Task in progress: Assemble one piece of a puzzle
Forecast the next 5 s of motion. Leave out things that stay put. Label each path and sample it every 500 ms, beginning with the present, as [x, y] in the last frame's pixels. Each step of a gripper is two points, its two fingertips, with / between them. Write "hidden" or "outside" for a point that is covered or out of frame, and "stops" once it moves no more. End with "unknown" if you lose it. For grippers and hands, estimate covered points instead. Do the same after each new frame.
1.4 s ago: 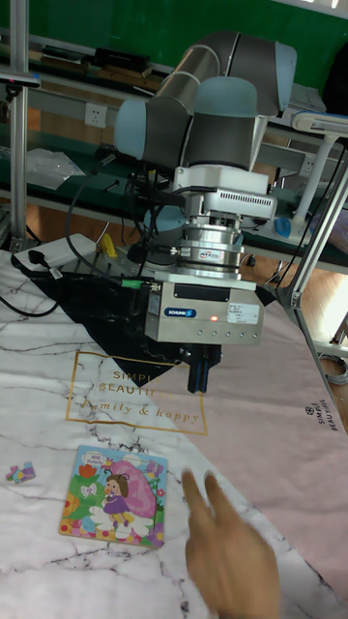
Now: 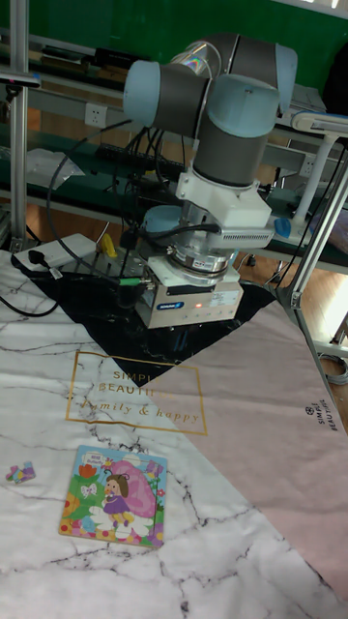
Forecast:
robot gripper: [176, 350]/[182, 349] [148, 361]/[155, 359] [120, 372]/[127, 370] [99, 380]/[107, 378] [90, 382]/[97, 380] [68, 401]/[80, 397] [37, 430]/[57, 424] [6, 459]/[34, 451] [0, 475]/[40, 463] [0, 477]/[41, 466] [3, 476]/[40, 466]

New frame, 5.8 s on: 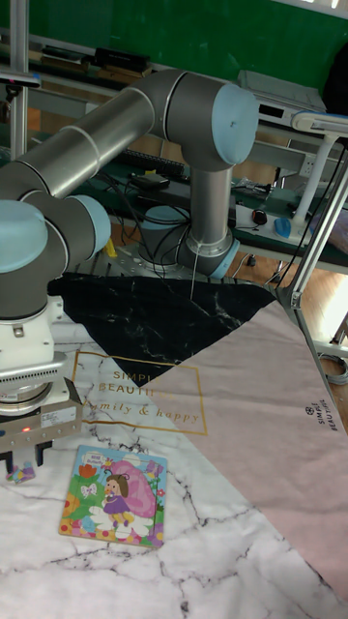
robot gripper: [10, 472]/[40, 466] [7, 473]/[39, 466] [4, 475]/[38, 467] [1, 476]/[38, 467] [1, 477]/[42, 467] [0, 477]/[45, 467] [2, 478]/[43, 469] [5, 479]/[40, 471] [4, 480]/[39, 472] stops

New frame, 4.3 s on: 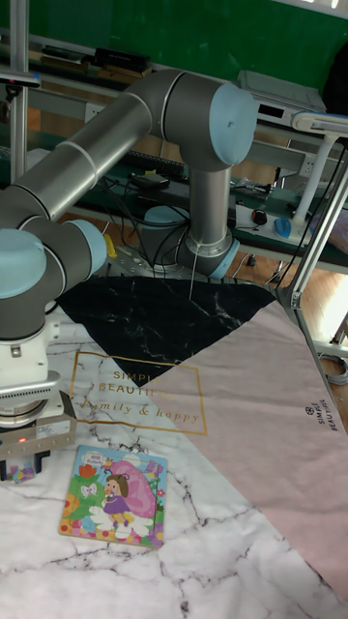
robot gripper: [3, 480]/[39, 472] [2, 481]/[40, 473] [1, 482]/[41, 473] [1, 481]/[41, 473] [2, 474]/[38, 467] [2, 474]/[40, 466] [0, 475]/[44, 464] [1, 476]/[43, 467] [3, 479]/[38, 471] [2, 480]/[38, 473] [1, 482]/[38, 474]

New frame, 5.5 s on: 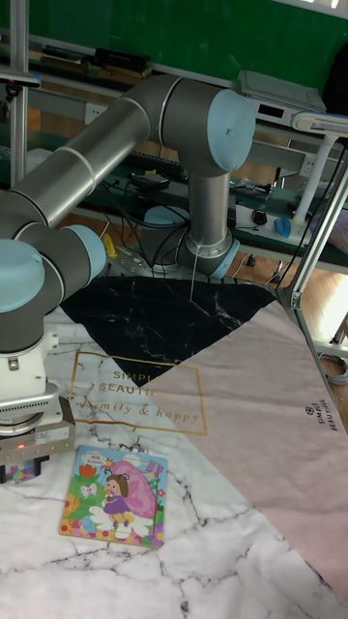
robot gripper: [3, 482]/[37, 475] [3, 483]/[37, 476] [3, 484]/[37, 477] [3, 484]/[37, 477] [2, 485]/[37, 478] [2, 485]/[36, 478] [2, 485]/[35, 479] [2, 485]/[35, 478] [2, 484]/[35, 478] [2, 483]/[35, 477] [10, 482]/[43, 475]

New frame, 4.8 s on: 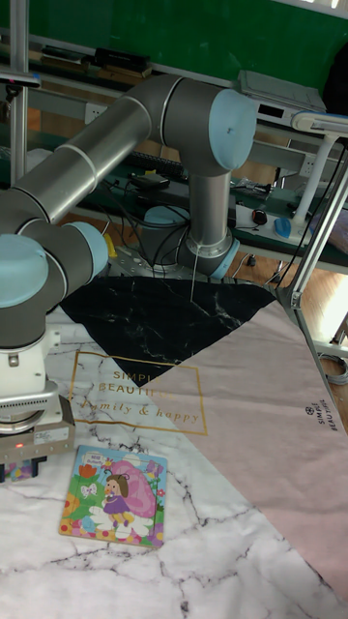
colorful puzzle piece: [18, 471] [39, 470] [59, 470] [80, 470] [99, 469] [124, 468] [145, 467] [152, 467] [142, 466] [133, 464] [125, 462]
robot gripper: [2, 482]/[35, 477] [22, 482]/[54, 474] [43, 483]/[74, 471] [64, 484]/[93, 468] [86, 483]/[111, 466] [113, 482]/[134, 463] [138, 482]/[154, 461] [146, 482]/[159, 459] [136, 481]/[148, 459] [127, 479]/[138, 457] [118, 477]/[130, 454]

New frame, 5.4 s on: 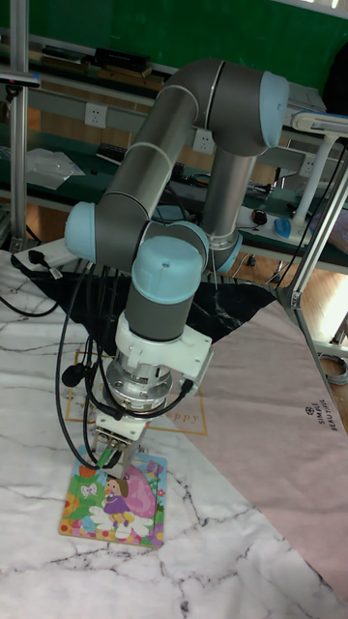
colorful puzzle piece: [120, 461] [122, 462] [132, 465] [143, 468] [152, 471] stops
robot gripper: [114, 475]/[126, 453] [117, 477]/[127, 454] [127, 480]/[136, 456] [139, 483]/[147, 459] [149, 486]/[157, 462] stops

